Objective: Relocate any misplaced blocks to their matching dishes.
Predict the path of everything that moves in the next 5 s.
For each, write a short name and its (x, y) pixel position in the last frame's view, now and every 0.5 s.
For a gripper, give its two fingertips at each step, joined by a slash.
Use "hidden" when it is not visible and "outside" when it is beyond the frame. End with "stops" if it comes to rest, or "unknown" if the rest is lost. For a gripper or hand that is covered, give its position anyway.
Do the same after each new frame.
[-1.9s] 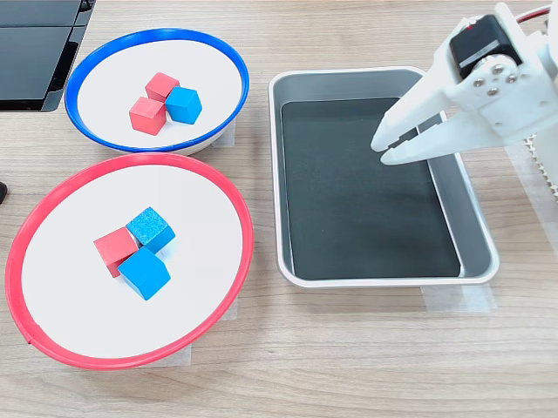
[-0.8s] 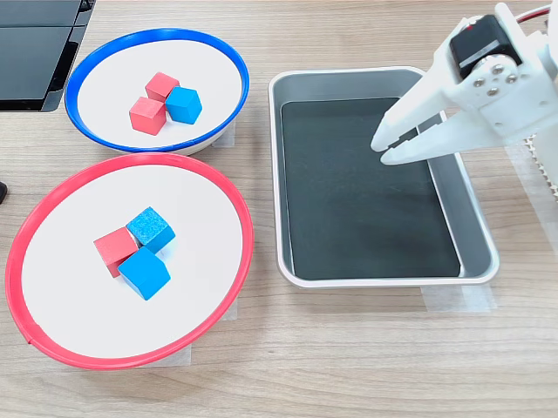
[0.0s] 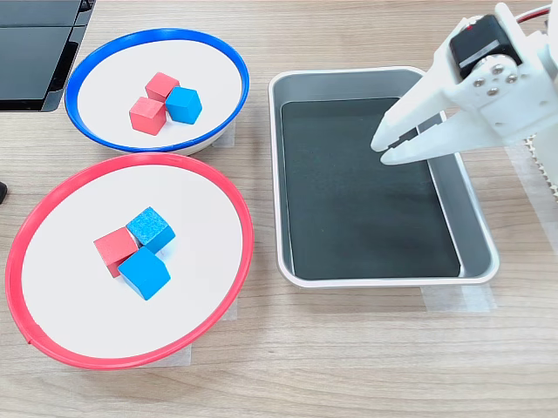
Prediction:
red block: (147, 116) (147, 116) (147, 116) (147, 116) (147, 116) (147, 116) (147, 116) (147, 116) (147, 116) (142, 106) (114, 59)
gripper: (388, 135)/(388, 135) (388, 137)/(387, 136) (364, 72)/(364, 72) (208, 54)/(199, 50) (160, 102)/(130, 87) (160, 121)/(128, 104) (172, 121)/(143, 104) (164, 123)/(135, 106) (165, 125)/(146, 114) (160, 127)/(145, 118) (156, 113)/(155, 112)

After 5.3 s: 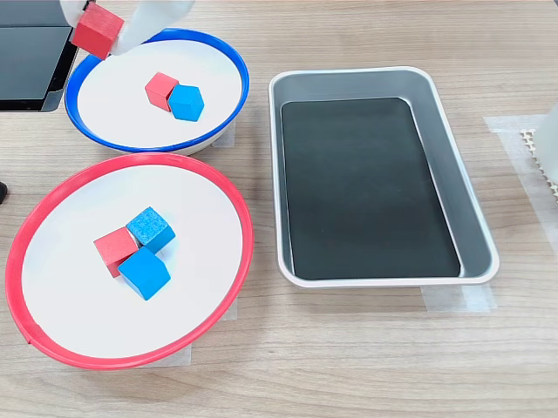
red block: (97, 30) (75, 189) (70, 242) (92, 269) (122, 303) (122, 303) (122, 303) (122, 303) (122, 303) (114, 297) (104, 286)
blue block: (144, 273) (144, 273) (144, 273) (145, 272) (146, 271) (146, 271) (146, 271) (146, 271) (146, 271) (147, 271) (157, 264)
gripper: (107, 54)/(106, 54) (110, 219)/(109, 220) (85, 253)/(84, 253) (95, 236)/(76, 237) (105, 230)/(72, 233) (179, 221)/(151, 230) (174, 229)/(150, 243) (189, 240)/(163, 259) (196, 269)/(169, 292) (185, 265)/(159, 287) (170, 246)/(144, 265)

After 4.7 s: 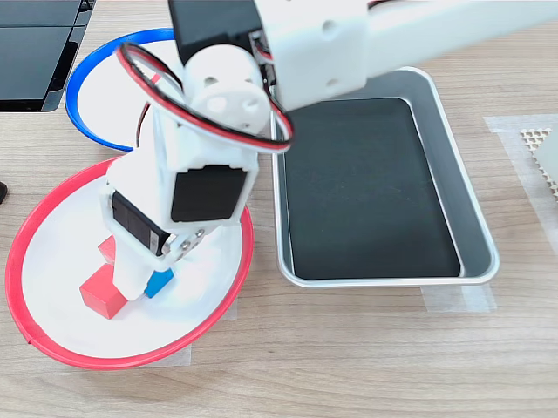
blue block: (148, 272) (163, 259) (160, 202) (157, 145) (153, 88) (181, 107) (188, 121) (184, 124) stops
gripper: (179, 255)/(152, 276) (172, 249)/(163, 256) (169, 258)/(168, 258) (123, 159)/(122, 159) (157, 88)/(156, 89) (185, 108)/(184, 108) (195, 108)/(185, 121) (168, 98)/(154, 117) (157, 63)/(142, 83) (164, 57)/(144, 69) (181, 78)/(162, 90)

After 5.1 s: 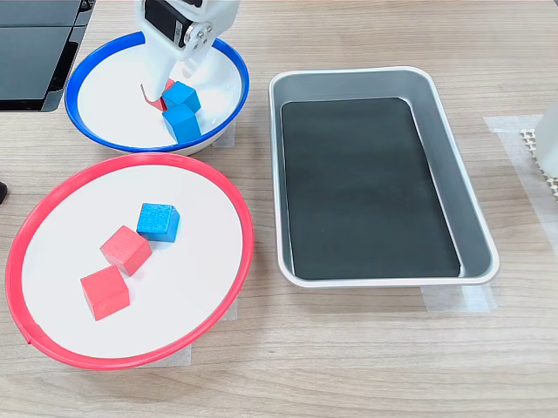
red block: (158, 91) (158, 91) (160, 91) (165, 84) (134, 81) (128, 180) (141, 224) (154, 267) (157, 284) (153, 282) (153, 282)
gripper: (179, 79)/(160, 91) (175, 91)/(159, 104) (168, 84)/(153, 96) (166, 82)/(163, 85) (139, 82)/(139, 82) (134, 171)/(133, 172) (175, 260)/(174, 261) (186, 275)/(185, 276) (158, 263)/(140, 283) (153, 249)/(124, 276) (177, 190)/(146, 189)

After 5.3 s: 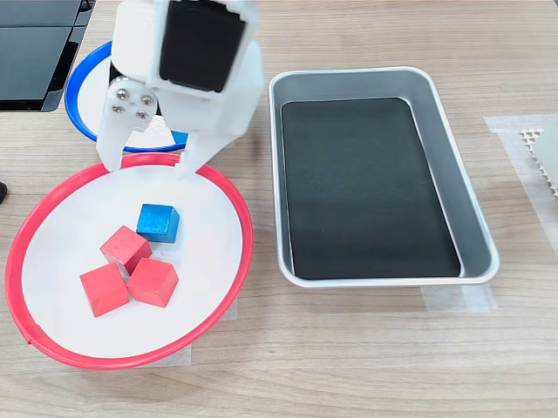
blue block: (158, 223) (158, 223) (158, 223) (158, 223) (158, 224) (159, 226) (146, 217) (123, 201) (130, 149) (137, 96) (140, 103)
gripper: (169, 179)/(136, 175) (173, 200)/(138, 196) (187, 216)/(152, 212) (185, 223)/(154, 220) (184, 224)/(161, 221) (179, 223)/(169, 222) (174, 222)/(173, 222) (140, 200)/(138, 200) (123, 86)/(122, 86) (146, 76)/(145, 76) (149, 101)/(136, 98)

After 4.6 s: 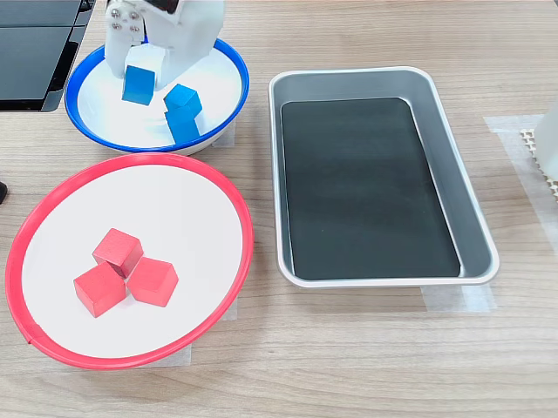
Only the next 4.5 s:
blue block: (139, 85) (140, 107) stops
gripper: (145, 85)/(144, 84) (152, 102)/(133, 99) (124, 67)/(104, 62) (240, 83)/(239, 83) (323, 63)/(323, 63) (373, 105)/(373, 104) (375, 135)/(375, 135) stops

